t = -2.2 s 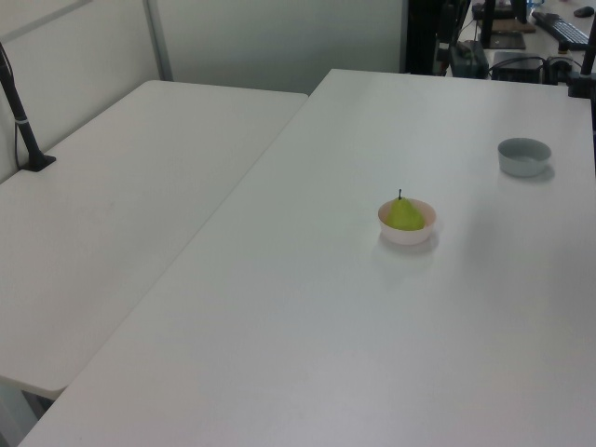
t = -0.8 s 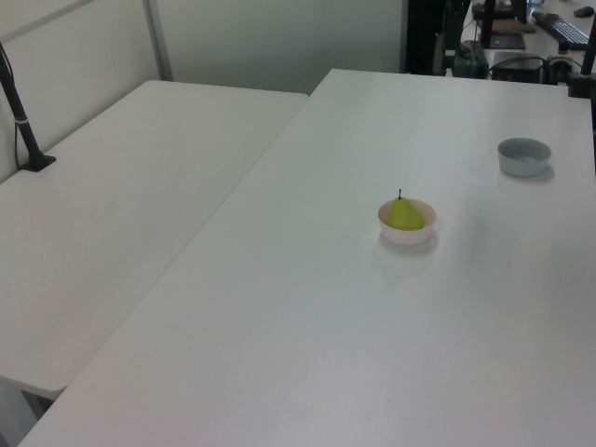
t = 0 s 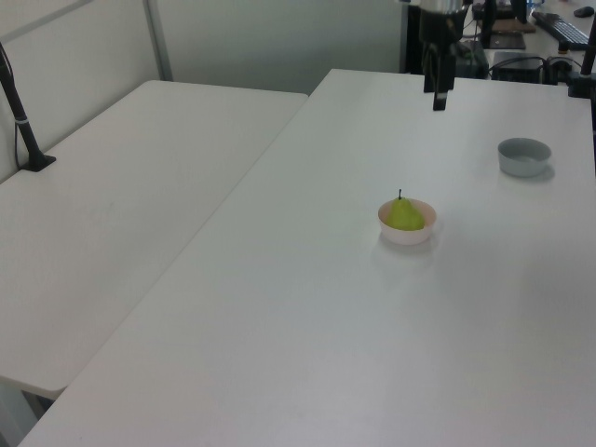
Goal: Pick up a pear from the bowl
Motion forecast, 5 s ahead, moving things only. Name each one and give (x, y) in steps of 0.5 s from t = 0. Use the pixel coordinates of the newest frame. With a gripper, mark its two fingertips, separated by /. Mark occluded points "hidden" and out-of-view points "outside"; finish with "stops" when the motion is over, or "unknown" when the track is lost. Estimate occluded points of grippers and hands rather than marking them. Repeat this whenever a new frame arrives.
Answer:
green pear: (405, 217) (405, 217) (405, 217) (405, 217) (405, 218) (404, 209) (411, 164) (429, 115) (441, 82) (454, 66) (455, 66)
gripper: (429, 94)/(438, 111) (417, 134)/(420, 153) (405, 175)/(407, 197) (402, 194)/(404, 216) (402, 210)/(404, 223) (401, 202)/(402, 215) (411, 154)/(411, 166) (431, 96)/(430, 106) (441, 75)/(438, 85) (453, 52)/(455, 61) (455, 55)/(455, 63)

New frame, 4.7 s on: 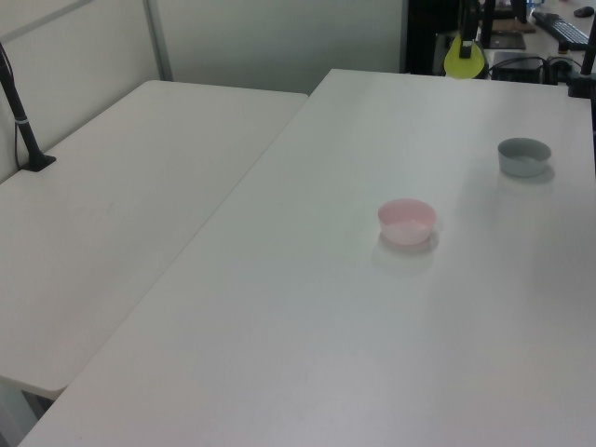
green pear: (464, 59) (446, 74) (431, 111) (425, 134) (424, 147) stops
gripper: (463, 50)/(464, 58) (447, 65)/(445, 74) (433, 106)/(430, 115) (427, 126)/(424, 135) (424, 139)/(422, 148) (425, 133)/(421, 148) (432, 105)/(426, 121) (454, 66)/(443, 81) (477, 37)/(464, 50) (470, 41)/(459, 55) (456, 53)/(451, 69)

